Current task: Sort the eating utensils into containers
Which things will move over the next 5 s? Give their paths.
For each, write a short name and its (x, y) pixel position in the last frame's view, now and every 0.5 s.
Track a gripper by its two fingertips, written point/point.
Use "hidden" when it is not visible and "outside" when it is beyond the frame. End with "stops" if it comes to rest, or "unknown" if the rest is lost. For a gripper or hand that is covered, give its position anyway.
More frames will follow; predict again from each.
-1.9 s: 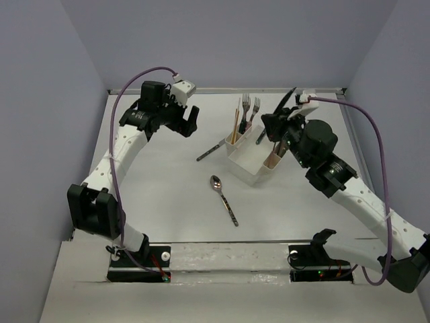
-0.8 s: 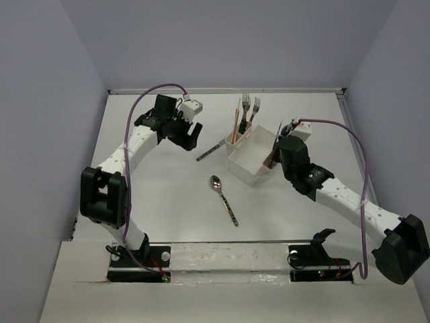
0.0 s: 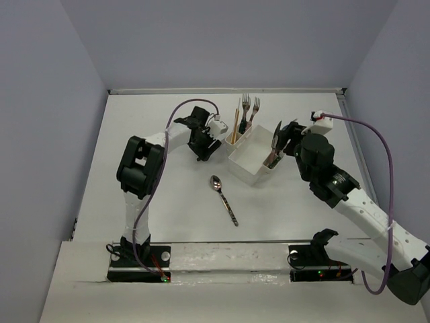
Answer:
steel knife with dark patterned handle: (217, 146) (214, 143) (193, 123) (210, 76) (223, 53) (228, 65) (250, 88) (283, 123) (280, 134) (273, 145) (273, 145)
robot's left gripper: (199, 150)/(208, 160) (205, 155)/(205, 155) (180, 136)/(180, 136) (184, 75)/(184, 75) (208, 81)/(208, 81) (210, 88)/(210, 88) (204, 100)/(217, 118) (171, 124)/(188, 136) (164, 132)/(181, 143) (162, 129)/(180, 140) (157, 131)/(176, 141)
robot's right gripper: (281, 131)/(296, 134) (284, 131)/(300, 134) (282, 121)/(299, 123) (233, 96)/(252, 90) (210, 81)/(224, 79) (209, 76)/(218, 77) (227, 97)/(228, 97) (270, 131)/(271, 131) (274, 142)/(275, 142) (268, 145)/(280, 145) (271, 115)/(283, 114)

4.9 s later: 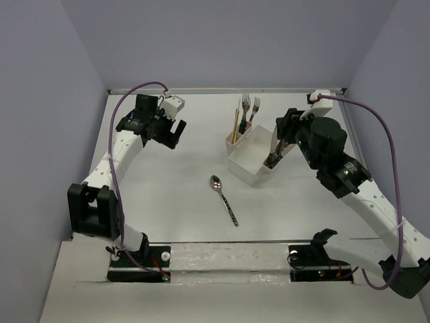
steel spoon with dark patterned handle: (224, 200) (224, 200) (224, 200) (221, 200) (212, 154) (259, 121) (287, 114) (286, 125) (284, 128) (283, 131) (281, 136)
robot's left gripper: (159, 131)/(178, 141) (142, 140)/(162, 149) (139, 143)/(160, 151) stops
robot's right gripper: (276, 118)/(289, 117) (213, 187)/(224, 177) (218, 210)/(230, 200) (222, 207)/(224, 205) (211, 169)/(211, 169) (292, 88)/(292, 88) (290, 115)/(290, 115) (284, 126)/(285, 126) (285, 129)/(286, 129) (284, 130)/(285, 130) (282, 127)/(291, 128)

